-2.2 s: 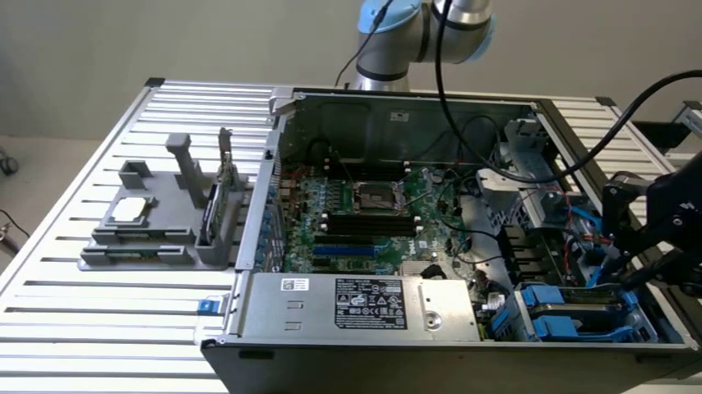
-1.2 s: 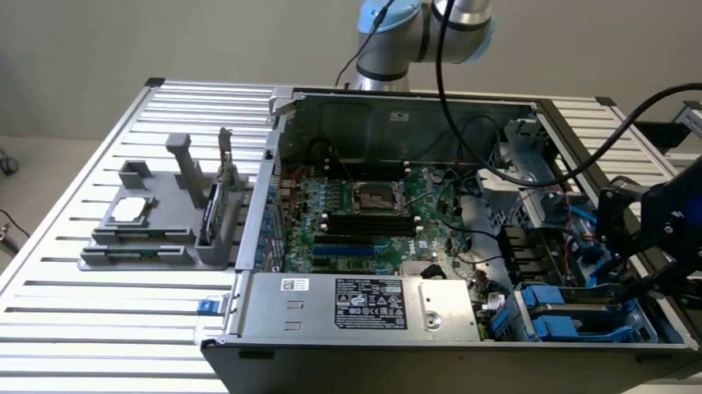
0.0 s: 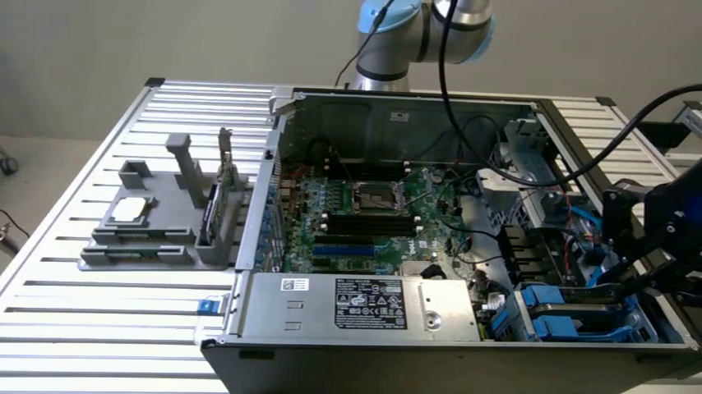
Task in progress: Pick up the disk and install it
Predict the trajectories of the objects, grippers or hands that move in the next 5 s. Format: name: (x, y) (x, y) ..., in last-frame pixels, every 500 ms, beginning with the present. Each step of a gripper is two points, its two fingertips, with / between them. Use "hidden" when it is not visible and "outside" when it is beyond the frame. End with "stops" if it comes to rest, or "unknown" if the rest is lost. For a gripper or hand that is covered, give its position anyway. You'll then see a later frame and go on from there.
gripper: (629, 298)/(613, 284) (630, 298)/(614, 284) (630, 297)/(615, 283) (629, 295)/(614, 281) (627, 295)/(612, 281) (622, 290)/(615, 284) (621, 289)/(615, 283) (619, 288)/(613, 282) (614, 284)/(608, 279) (614, 281)/(608, 275) (610, 281)/(604, 275)

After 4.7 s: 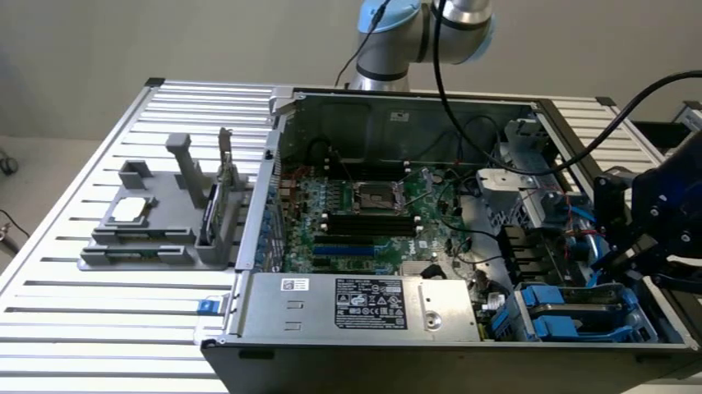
gripper: (612, 281)/(606, 275) (608, 281)/(603, 275) (604, 281)/(598, 275) (597, 281)/(592, 275) (597, 282)/(592, 276) (599, 285)/(594, 279) (600, 288)/(596, 282) (601, 290)/(597, 284) (600, 291)/(596, 285) stops

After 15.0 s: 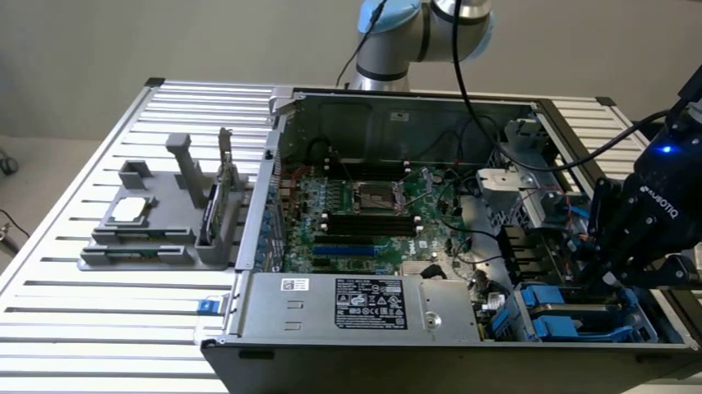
gripper: (596, 296)/(593, 291) (595, 297)/(592, 291) (595, 298)/(591, 292) (596, 298)/(593, 292) (597, 298)/(594, 292) (597, 298)/(593, 292) (595, 298)/(591, 293) (595, 298)/(592, 293) (596, 300)/(591, 291) (603, 302)/(592, 283) (611, 295)/(600, 277)

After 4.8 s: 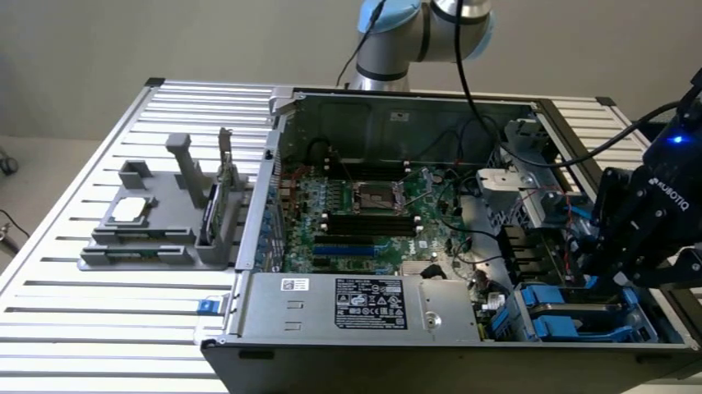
gripper: (608, 298)/(596, 280) (616, 292)/(604, 273) (627, 283)/(614, 264) (635, 277)/(621, 258) (630, 271)/(617, 252) (620, 268)/(608, 249) (612, 267)/(600, 248) (609, 265)/(597, 247) (606, 267)/(594, 249) (603, 270)/(592, 252) (601, 271)/(589, 254)

